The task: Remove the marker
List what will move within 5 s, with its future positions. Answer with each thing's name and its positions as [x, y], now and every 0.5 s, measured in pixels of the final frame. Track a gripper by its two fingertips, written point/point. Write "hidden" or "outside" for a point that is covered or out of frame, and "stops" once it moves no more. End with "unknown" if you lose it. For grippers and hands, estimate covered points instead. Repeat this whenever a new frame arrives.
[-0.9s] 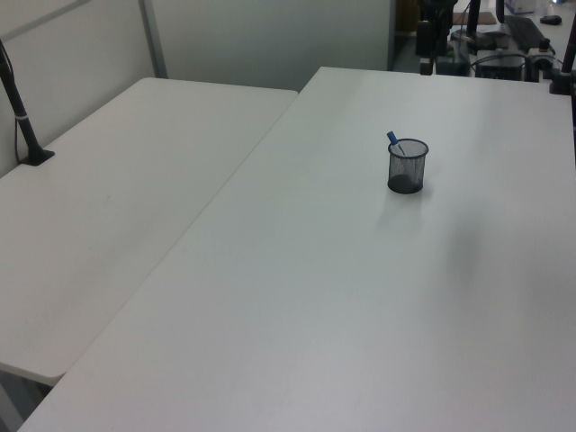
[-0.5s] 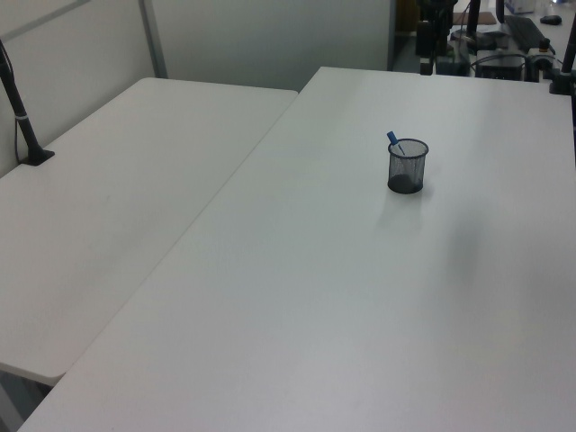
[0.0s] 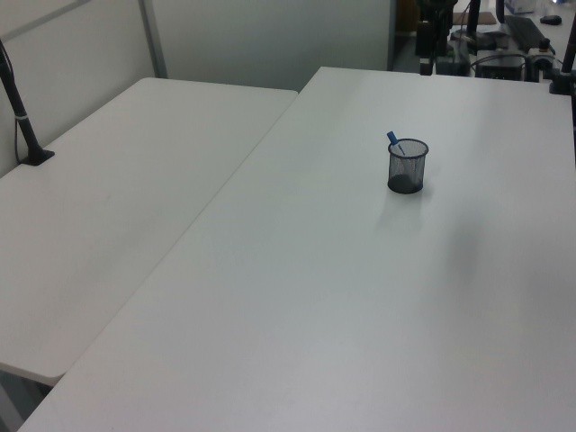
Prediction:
white marker with blue cap: [403, 159] [403, 159] [403, 159] [403, 159] [403, 159] [405, 159] [406, 156] [403, 127] [403, 111] [403, 159] [404, 207]
gripper: [440, 57]/[426, 75] [431, 60]/[418, 77] [419, 88]/[405, 106] [409, 111]/[395, 128] [398, 125]/[388, 139] [395, 136]/[389, 144] [393, 139]/[391, 142] [391, 106]/[388, 109] [386, 85]/[384, 88] [384, 139]/[381, 143] [388, 189]/[386, 194]

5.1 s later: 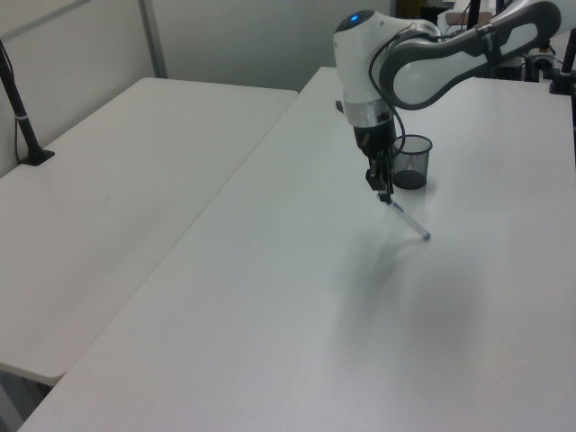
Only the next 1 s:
white marker with blue cap: [404, 216] [402, 240] [402, 241]
gripper: [389, 194]/[386, 200] [381, 177]/[368, 201] [400, 104]/[384, 124]

